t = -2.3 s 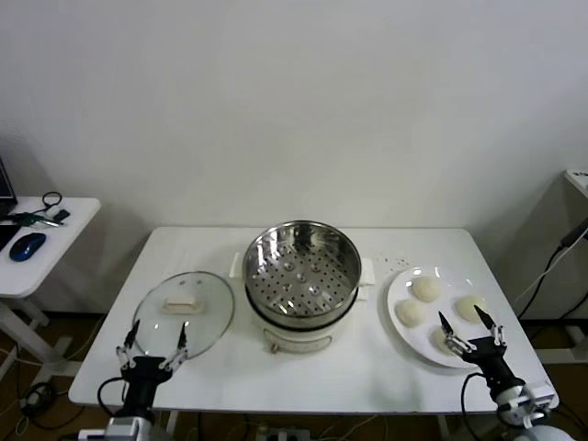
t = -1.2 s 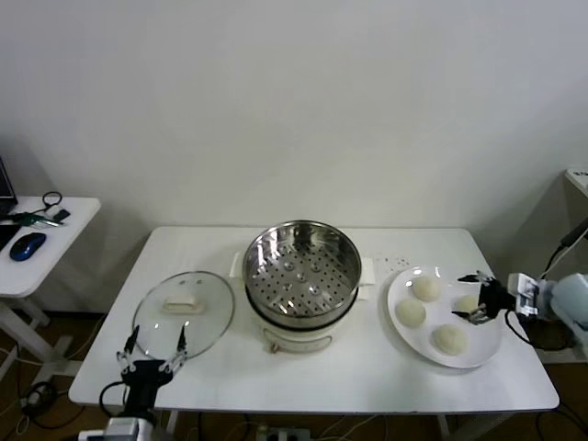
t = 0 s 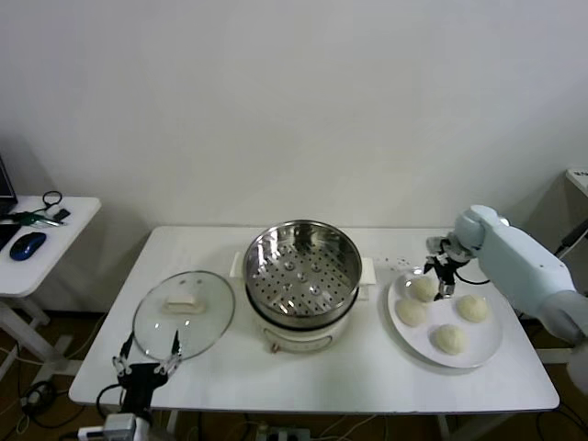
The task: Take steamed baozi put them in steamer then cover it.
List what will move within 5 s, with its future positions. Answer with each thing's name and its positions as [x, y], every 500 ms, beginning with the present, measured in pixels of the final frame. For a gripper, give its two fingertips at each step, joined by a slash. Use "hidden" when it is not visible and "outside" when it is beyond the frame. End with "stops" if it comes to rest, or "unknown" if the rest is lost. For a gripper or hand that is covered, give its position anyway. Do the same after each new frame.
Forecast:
white baozi: [425, 289] [425, 289] [424, 286] [424, 263] [375, 249] [327, 236] [306, 242] [304, 254] stops
robot's left gripper: [132, 331]/[175, 329] [132, 334]/[174, 332] [131, 336]/[174, 334] [126, 339]/[169, 336] [128, 339]/[172, 336] [123, 340]/[167, 336] [116, 342]/[160, 336] [116, 343]/[159, 337] [116, 344]/[160, 338] [118, 344]/[163, 339] [118, 347]/[163, 342]
robot's right gripper: [427, 275]/[436, 303] [425, 278]/[434, 303] [425, 278]/[434, 299] [417, 250]/[430, 271] [368, 205]/[390, 222] [308, 219]/[335, 226] [290, 244]/[318, 246] [290, 255]/[321, 256] [294, 247]/[326, 248] [318, 223]/[350, 237] [384, 236]/[401, 266]

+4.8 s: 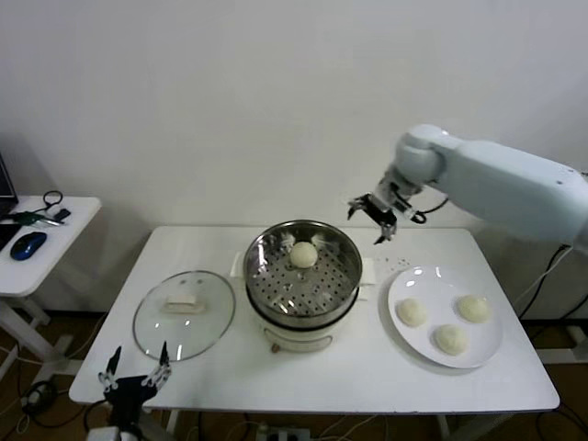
white baozi: [411, 312] [411, 312] [411, 312] [410, 312] [410, 311] [391, 277] [367, 236] [339, 222] [304, 247] [276, 268] [277, 272]
robot's left gripper: [119, 346]/[163, 341] [116, 348]/[161, 343] [113, 353]/[158, 348] [113, 356]/[158, 351] [115, 355]/[160, 350] [116, 354]/[161, 350] [124, 352]/[169, 349] [128, 351]/[174, 349] [123, 351]/[170, 348] stops
robot's right gripper: [359, 222]/[383, 249] [403, 265]/[416, 296] [417, 293]/[426, 324] [413, 298]/[422, 328] [409, 302]/[416, 326] [412, 277]/[419, 301] [385, 215]/[390, 240] [325, 208]/[328, 234] [284, 238]/[288, 264] [277, 259]/[283, 285] [279, 262]/[286, 291]

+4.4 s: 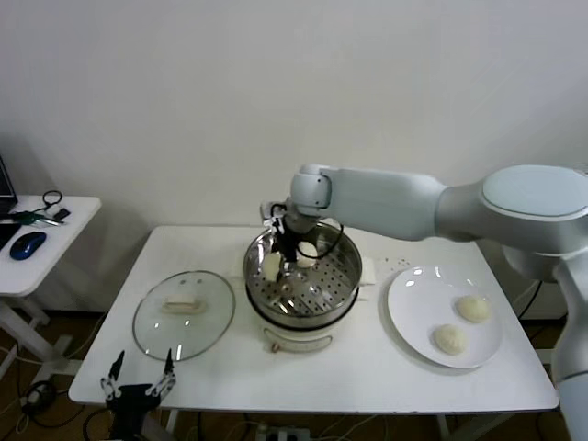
white baozi: [449, 339] [449, 339] [449, 339] [449, 339] [449, 339] [449, 339] [450, 339] [450, 338] [443, 321] [424, 269] [369, 243]
robot's left gripper: [122, 350]/[168, 348] [122, 349]/[168, 346] [121, 350]/[167, 347] [124, 346]/[170, 344] [121, 350]/[168, 348] [118, 357]/[165, 353] [116, 361]/[162, 357] [118, 361]/[164, 357] [121, 361]/[166, 357] [126, 360]/[171, 358] [130, 361]/[174, 360]
robot's right gripper: [277, 257]/[282, 283] [279, 262]/[285, 291] [288, 250]/[295, 280] [350, 236]/[359, 267] [417, 273]/[428, 306] [443, 307]/[455, 340] [449, 321]/[462, 354] [447, 327]/[458, 354] [441, 314]/[453, 338] [416, 252]/[439, 270] [354, 241]/[383, 249]

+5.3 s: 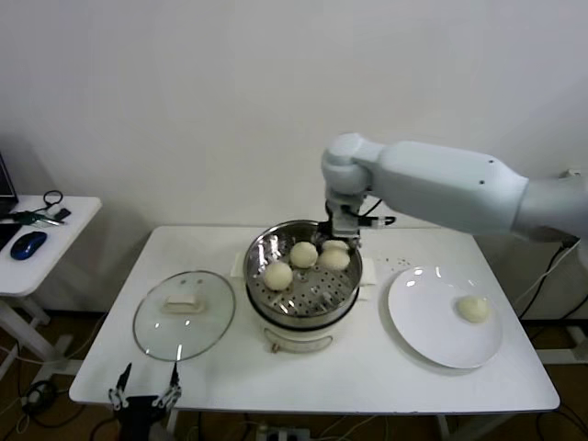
white baozi: [334, 258] [312, 292] [307, 299] stops
white baozi: [472, 308] [472, 308] [472, 308] [472, 308] [472, 308] [472, 308] [472, 308] [472, 308] [472, 308] [447, 280] [416, 245]
robot's right gripper: [320, 258]/[349, 261] [296, 295]/[325, 293] [291, 303]/[327, 300] [301, 279]/[338, 279] [356, 230]/[384, 254] [427, 254]/[442, 285] [466, 282]/[479, 313] [474, 292]/[486, 322] [471, 298]/[483, 326] [472, 293]/[482, 317] [435, 241]/[441, 265]

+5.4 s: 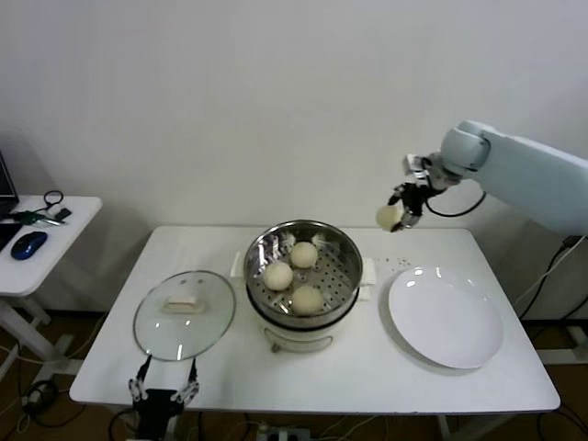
white baozi: [390, 218] [356, 240] [330, 259] [333, 270] stops
robot's left gripper: [150, 354]/[192, 356] [153, 357]/[195, 359] [151, 359]/[193, 360] [154, 359]/[196, 360] [154, 360]/[196, 361] [149, 362]/[191, 363] [144, 354]/[187, 354] [141, 345]/[185, 346] [132, 323]/[176, 332] [156, 301]/[177, 323] [179, 292]/[184, 314]
robot's right gripper: [388, 208]/[391, 232] [340, 223]/[344, 247] [330, 254]/[336, 278] [334, 262]/[342, 287] [337, 255]/[345, 284] [339, 232]/[345, 263] [353, 218]/[348, 251] [371, 201]/[350, 228] [403, 220]/[374, 237] [434, 253]/[401, 264] [443, 270]/[410, 280]

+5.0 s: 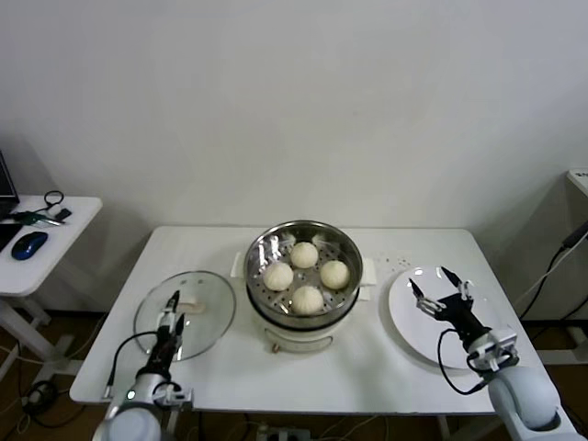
glass lid with white handle: [184, 315] [184, 315] [184, 315] [183, 315] [179, 314] [163, 310] [157, 296] [174, 277] [238, 257] [287, 253] [305, 260]
robot's left gripper: [179, 292]/[184, 314] [182, 281]/[184, 304] [180, 274]/[183, 296] [181, 275]/[184, 291] [182, 283]/[182, 286] [164, 276]/[165, 278] [140, 264]/[141, 266] [168, 237]/[169, 240] [235, 220]/[236, 222] [283, 215]/[284, 218] [302, 222]/[302, 225]
robot's right gripper: [443, 270]/[410, 280] [447, 276]/[414, 287] [446, 284]/[413, 296] [440, 291]/[408, 305] [435, 289]/[404, 304] [437, 287]/[406, 302] [436, 281]/[405, 296] [430, 275]/[399, 289] [439, 277]/[407, 290] [447, 280]/[415, 292] [450, 281]/[418, 293]

